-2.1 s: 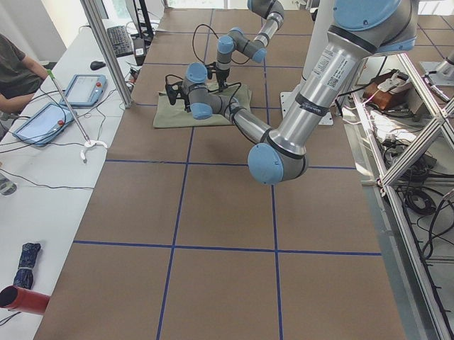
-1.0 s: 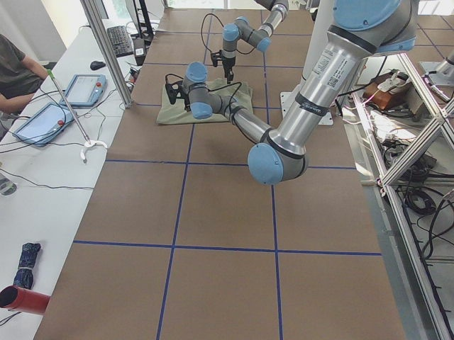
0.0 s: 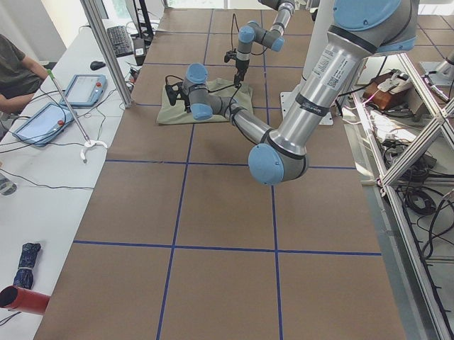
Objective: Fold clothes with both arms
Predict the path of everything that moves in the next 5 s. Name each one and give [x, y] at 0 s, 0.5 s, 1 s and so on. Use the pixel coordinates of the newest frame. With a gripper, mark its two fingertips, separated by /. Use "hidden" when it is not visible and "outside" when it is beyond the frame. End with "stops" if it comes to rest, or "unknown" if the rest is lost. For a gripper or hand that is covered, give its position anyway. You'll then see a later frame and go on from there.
olive green shirt: [205, 102] [205, 102] [205, 102] [206, 102] [207, 101] [209, 100] [212, 99] [214, 98] stops
robot's left gripper: [186, 111]/[183, 100] [186, 111]/[183, 100] [186, 111]/[183, 100] [186, 111]/[183, 100] [197, 108]/[192, 98] [234, 114]/[229, 104] [258, 118]/[252, 109] [260, 118]/[255, 111] [259, 119]/[256, 114] [258, 112]/[258, 112] [270, 96]/[270, 96]
robot's right gripper: [237, 88]/[242, 81] [238, 88]/[244, 83] [241, 88]/[243, 85] [243, 86]/[243, 85] [247, 82]/[247, 82] [253, 80]/[254, 79] [254, 80]/[255, 79] [254, 80]/[254, 79] [254, 80]/[254, 79] [254, 80]/[255, 79] [261, 74]/[262, 74]

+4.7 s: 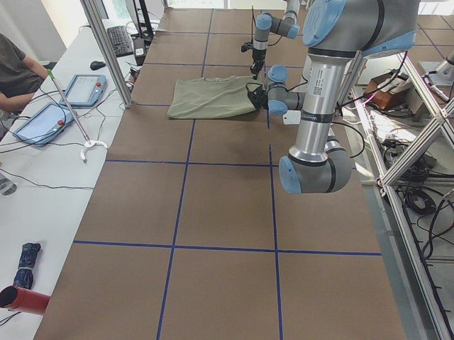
robot's left gripper: [261, 107]/[261, 106] [272, 91]/[272, 91] [254, 80]/[254, 80] [224, 89]/[224, 89] [203, 103]/[203, 103] [176, 121]/[173, 112] [172, 124]/[171, 114] [169, 145]/[172, 134] [159, 179]/[166, 167] [153, 208]/[161, 192] [159, 226]/[170, 203]
robot's right gripper: [255, 79]/[256, 79] [263, 69]/[264, 69] [251, 62]/[252, 62] [225, 66]/[225, 66] [208, 76]/[208, 75] [186, 81]/[189, 78] [180, 70]/[185, 64] [184, 47]/[188, 42] [190, 24]/[192, 19] [197, 12]/[199, 7] [206, 10]/[207, 4]

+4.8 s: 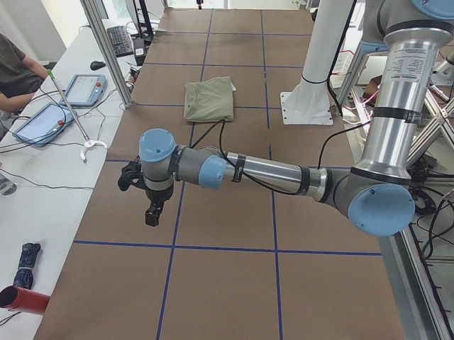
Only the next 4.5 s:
robot's left gripper: [156, 223]/[166, 199] [164, 227]/[174, 204] [170, 230]/[179, 207] [173, 220]/[183, 197] [185, 211]/[192, 188] [188, 218]/[194, 195] [180, 221]/[188, 197] [179, 225]/[187, 201] [180, 231]/[187, 206] [183, 237]/[189, 212]
robot's right gripper: [201, 11]/[203, 5] [211, 9]/[212, 3] [213, 8]/[214, 2] [214, 10]/[215, 4] [215, 13]/[216, 7] stops

